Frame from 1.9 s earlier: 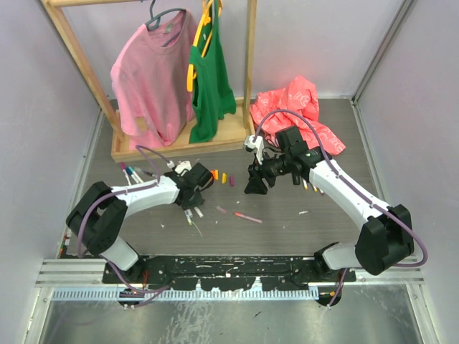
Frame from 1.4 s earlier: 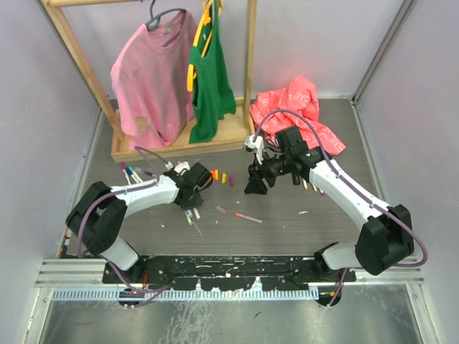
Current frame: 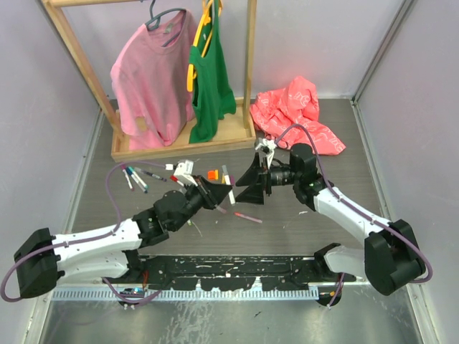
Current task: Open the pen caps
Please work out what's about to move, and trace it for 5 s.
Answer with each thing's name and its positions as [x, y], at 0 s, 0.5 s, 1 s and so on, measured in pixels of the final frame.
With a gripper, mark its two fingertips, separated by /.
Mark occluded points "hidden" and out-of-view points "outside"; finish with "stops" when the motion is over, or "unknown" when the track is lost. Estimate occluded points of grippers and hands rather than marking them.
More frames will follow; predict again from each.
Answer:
thick white marker body: [229, 188] [237, 188] [237, 186] [239, 186] [241, 193] stops
robot's left gripper: [228, 185]/[230, 185] [236, 185]/[238, 185] [236, 183]/[238, 183] [208, 177]/[224, 182] [221, 173]/[236, 178] [226, 175]/[237, 178] [233, 176]/[237, 177] [237, 177]/[238, 177] [240, 181]/[241, 181] [237, 176]/[238, 176] [192, 120]/[193, 120]
robot's right gripper: [235, 199]/[235, 185] [234, 198]/[234, 187] [233, 198]/[233, 196] [235, 198]/[235, 195] [238, 203]/[238, 200] [238, 204]/[238, 201] [238, 204]/[238, 201] [239, 206]/[238, 199] [239, 197]/[238, 190] [238, 194]/[237, 194] [236, 198]/[236, 197]

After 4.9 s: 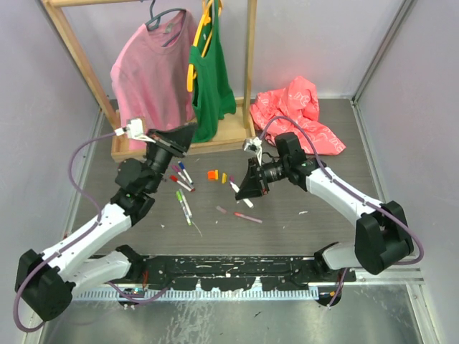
thick white marker body: [242, 194] [250, 190] [249, 198] [248, 205] stops
robot's left gripper: [195, 124]/[196, 124] [200, 153]/[201, 153] [209, 192]/[210, 191] [206, 197]/[207, 196] [205, 199]/[206, 198] [206, 199]/[207, 198] [208, 203]/[209, 201] [216, 198]/[217, 197] [223, 198]/[224, 196] [222, 201]/[225, 198] [222, 202]/[225, 198]
robot's right gripper: [235, 197]/[235, 196] [245, 192]/[246, 190] [246, 201]/[247, 199] [246, 208]/[247, 206] [246, 210]/[248, 206] [247, 211]/[249, 205] [245, 205]/[248, 198] [254, 189]/[258, 182] [256, 187]/[260, 180] stops

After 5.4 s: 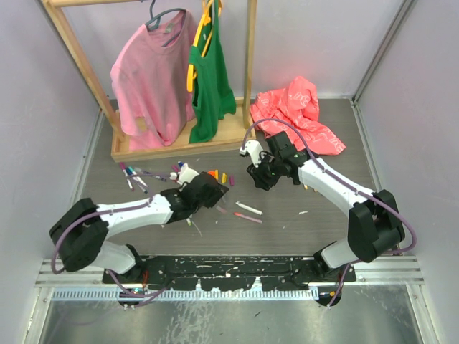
white pen body with green end: [184, 210] [184, 210] [184, 210] [184, 210] [185, 210] [185, 210] [181, 211] [181, 211] [198, 204] [216, 197] [233, 190]
robot's left gripper: [222, 193]/[227, 188] [196, 194]/[213, 187] [171, 198]/[190, 191] [174, 205]/[182, 202] [176, 207]/[182, 205] [177, 207]/[184, 205] [178, 208]/[185, 206] [180, 207]/[182, 207] [181, 201]/[182, 200] [207, 191]/[208, 191] [233, 182]/[233, 182]
robot's right gripper: [257, 186]/[261, 179] [256, 186]/[260, 179] [256, 186]/[260, 179] [255, 186]/[259, 179] [255, 186]/[259, 180] [255, 187]/[259, 180] [255, 187]/[259, 180] [255, 187]/[259, 181] [251, 189]/[255, 182] [245, 190]/[247, 181] [245, 196]/[244, 184]

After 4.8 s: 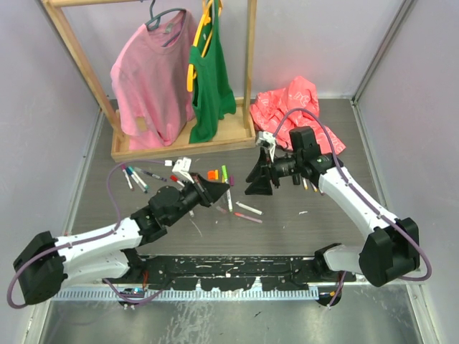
white pen body with green end: [228, 192] [243, 186] [246, 181] [247, 179] [248, 179] [249, 178] [250, 178] [250, 178] [251, 179] [252, 181] [253, 182]
green pen cap: [224, 172] [236, 165] [239, 162] [240, 162] [241, 163] [242, 165] hidden hidden hidden hidden hidden
robot's left gripper: [227, 184]/[227, 184] [241, 177]/[241, 178] [245, 174]/[246, 174] [240, 171]/[248, 173] [211, 161]/[229, 159] [223, 165]/[241, 161] [240, 163]/[252, 159] [243, 160]/[245, 159] [242, 167]/[244, 167] [242, 164]/[246, 163] [244, 164]/[247, 163]

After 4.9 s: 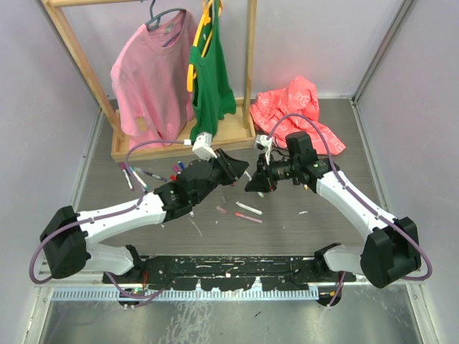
white pen body with green end: [253, 182] [253, 181] [250, 179] [250, 184] [252, 189] [253, 194] [252, 198] [251, 202] stops
robot's left gripper: [244, 164]/[248, 163] [245, 166]/[249, 165] [239, 155]/[240, 155] [190, 116]/[191, 115] [203, 168]/[204, 167] [204, 191]/[205, 190] [206, 187]/[207, 187] [207, 190]/[208, 189] [209, 192]/[210, 192] [214, 191]/[215, 190] [220, 188]/[222, 187]
robot's right gripper: [245, 189]/[246, 187] [246, 188]/[246, 186] [244, 184]/[244, 182] [246, 191]/[247, 190] [254, 194]/[255, 192] [254, 204]/[255, 202] [254, 205]/[255, 202] [254, 205]/[256, 201] [253, 206]/[256, 201] [254, 202]/[257, 196] [255, 194]/[259, 188]

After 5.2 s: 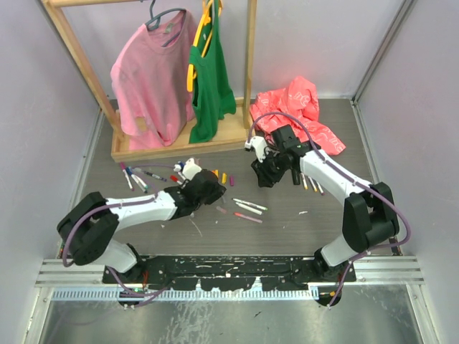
robot's left gripper: [222, 190]/[223, 189] [226, 192]/[228, 191] [226, 194]/[228, 193] [225, 195]/[227, 194] [225, 195]/[228, 194] [225, 195]/[228, 194] [225, 196]/[228, 193] [224, 196]/[229, 193] [221, 185]/[231, 179] [182, 196]/[204, 191] [171, 204]/[193, 201]

